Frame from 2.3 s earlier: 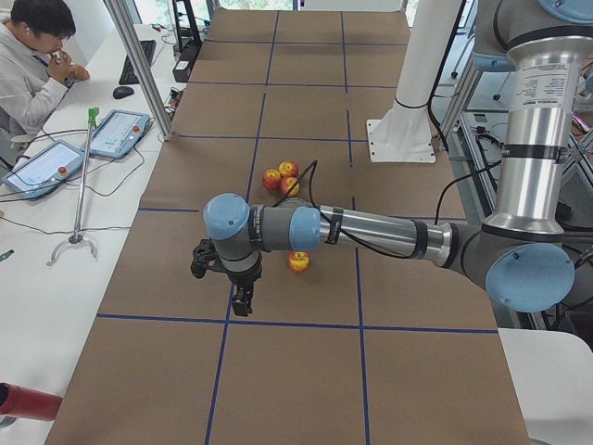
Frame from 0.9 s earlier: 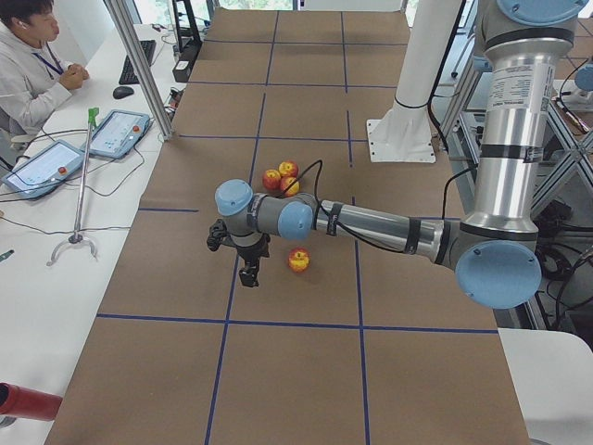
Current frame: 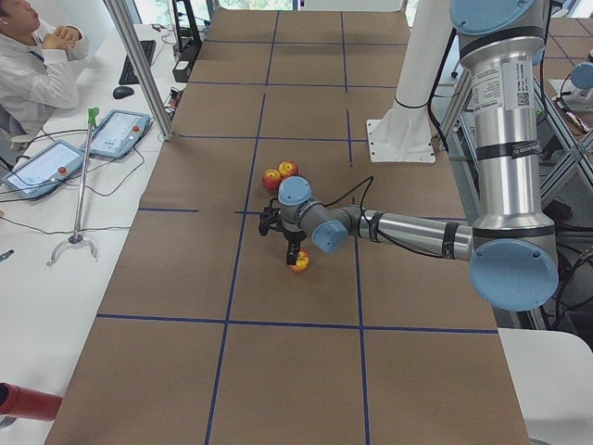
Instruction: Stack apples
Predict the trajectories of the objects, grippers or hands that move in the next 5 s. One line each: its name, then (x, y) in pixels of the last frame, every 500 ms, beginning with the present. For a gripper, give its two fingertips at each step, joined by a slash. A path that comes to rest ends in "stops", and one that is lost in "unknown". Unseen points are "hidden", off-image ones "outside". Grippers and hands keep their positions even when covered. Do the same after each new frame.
red-yellow apple: (298, 261) (298, 261) (298, 261) (298, 261) (298, 261) (298, 262) (289, 235) (278, 203) (279, 187) (283, 174) (285, 168)
robot's left gripper: (293, 263)/(298, 240) (299, 267)/(304, 245) (299, 270)/(304, 247) (297, 269)/(302, 247) (295, 271)/(300, 249) (295, 274)/(300, 253) (293, 265)/(297, 248) (276, 218)/(279, 202) (275, 179)/(276, 164) (283, 177)/(283, 163) (284, 178)/(285, 164)

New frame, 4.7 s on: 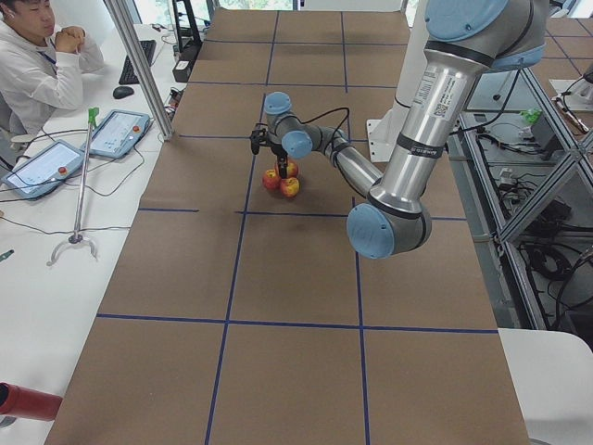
robot's left gripper: (284, 178)/(284, 164) (285, 179)/(285, 164) (285, 179)/(286, 165) (285, 179)/(286, 165) (285, 179)/(286, 161) (283, 175)/(284, 157) (268, 167)/(269, 146) (255, 204)/(263, 182) (227, 270)/(240, 244) (221, 330)/(234, 297) (230, 343)/(240, 308)

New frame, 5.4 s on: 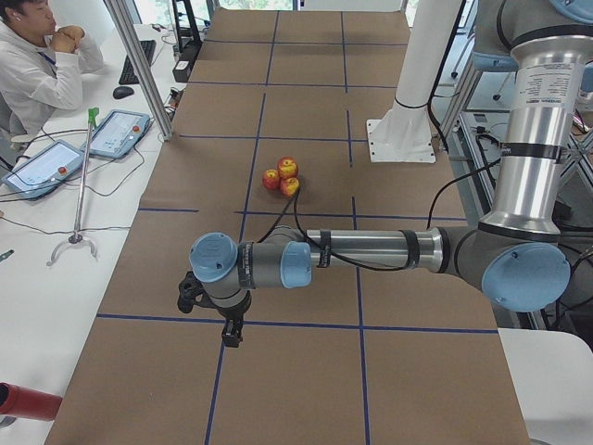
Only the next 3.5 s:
robot's left gripper: (239, 338)/(246, 303) (241, 337)/(247, 302) (243, 333)/(249, 298) (240, 321)/(248, 287) (243, 317)/(251, 284) (243, 320)/(252, 287) (243, 322)/(251, 289) (238, 319)/(247, 286)

